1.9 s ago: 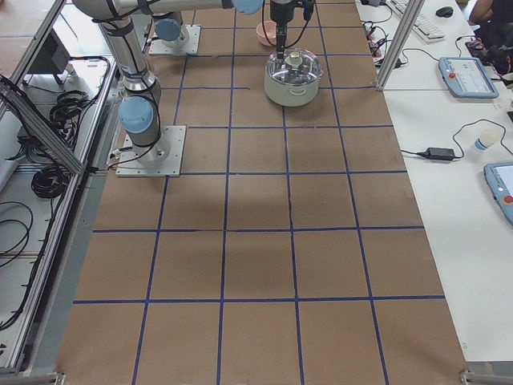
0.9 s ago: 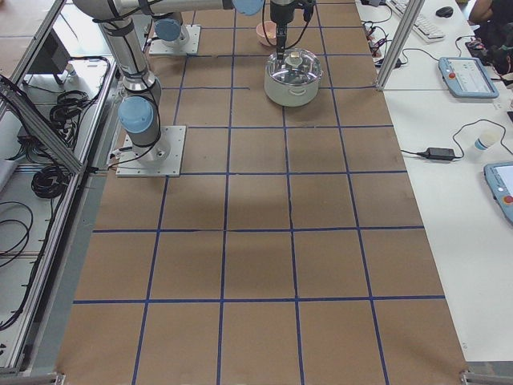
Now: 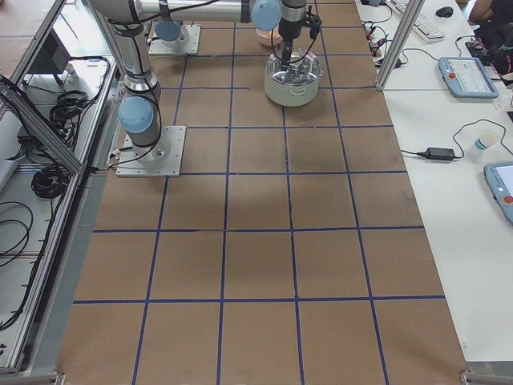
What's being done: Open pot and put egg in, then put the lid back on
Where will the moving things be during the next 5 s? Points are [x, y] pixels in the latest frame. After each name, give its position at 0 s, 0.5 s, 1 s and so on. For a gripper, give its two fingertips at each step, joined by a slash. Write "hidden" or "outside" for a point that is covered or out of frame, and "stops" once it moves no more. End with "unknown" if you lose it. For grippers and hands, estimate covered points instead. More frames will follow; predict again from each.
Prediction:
glass pot lid: [294, 65] [294, 65] [294, 65] [294, 65] [294, 65] [294, 65] [294, 65] [294, 64] [292, 51] [286, 37] [273, 45]
robot's left gripper: outside outside outside outside outside outside outside outside outside outside outside/[270, 4]
robot's right gripper: [286, 56]/[284, 71] [299, 54]/[297, 69] [298, 46]/[296, 61] [294, 51]/[293, 64] [296, 52]/[295, 65] [296, 54]/[295, 66] [296, 55]/[295, 66] [295, 58]/[295, 65] [298, 42]/[297, 49] [289, 27]/[288, 35] [276, 35]/[275, 43]

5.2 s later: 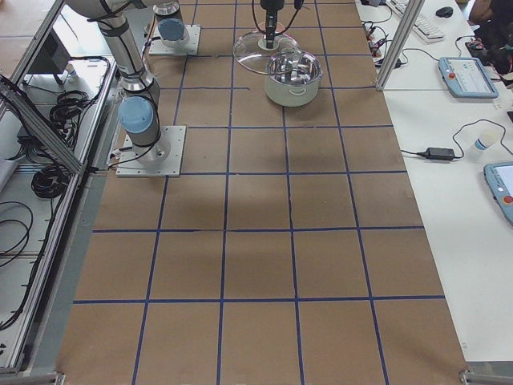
robot's left gripper: outside/[271, 9] [270, 8]/[269, 18] [271, 14]/[269, 24] [274, 19]/[272, 29] [276, 20]/[272, 31] [273, 25]/[267, 35] [271, 29]/[264, 38] [271, 29]/[264, 39] [272, 29]/[265, 38] [272, 30]/[264, 39] [272, 33]/[263, 42]

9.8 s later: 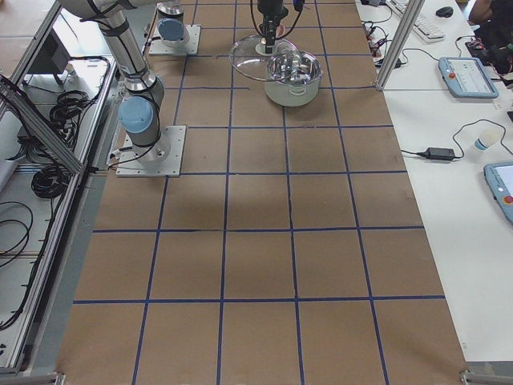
brown egg: hidden hidden hidden hidden [291, 31] [292, 42] [292, 52] [290, 59] [288, 66] stops
robot's left gripper: [272, 37]/[267, 41] [273, 30]/[267, 34] [274, 21]/[269, 25] [283, 20]/[279, 24] [296, 30]/[294, 35] [299, 46]/[298, 51] [294, 54]/[293, 60] [292, 58]/[291, 64] [292, 60]/[290, 66] [293, 55]/[291, 63] [296, 39]/[293, 50]

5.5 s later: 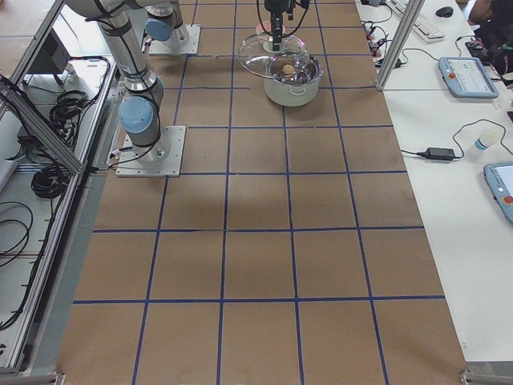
glass pot lid: [273, 54] [285, 52] [297, 51] [299, 54] [297, 58] [297, 61] stops
robot's left gripper: [291, 10]/[289, 20] outside outside stops
robot's right gripper: [277, 41]/[278, 50] [301, 37]/[302, 46] [303, 40]/[304, 48] [301, 45]/[303, 53] [300, 50]/[301, 57] [299, 54]/[300, 61] [301, 53]/[301, 61] [301, 53]/[300, 61] [300, 55]/[299, 62] stops

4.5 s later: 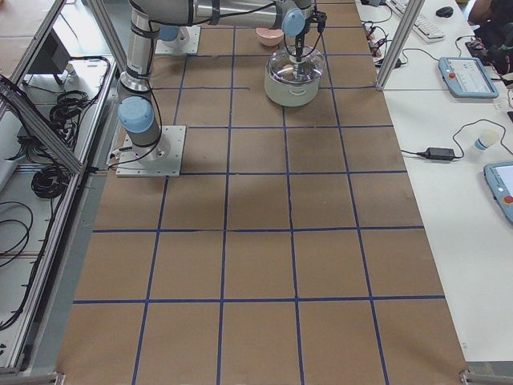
robot's right gripper: [299, 55]/[299, 62] [297, 57]/[297, 64] [297, 58]/[297, 65] [297, 57]/[297, 64] [296, 58]/[296, 65] [295, 58]/[295, 65] [295, 58]/[295, 65] [294, 58]/[294, 65] [294, 54]/[294, 65] [295, 37]/[294, 51] [284, 34]/[284, 50]

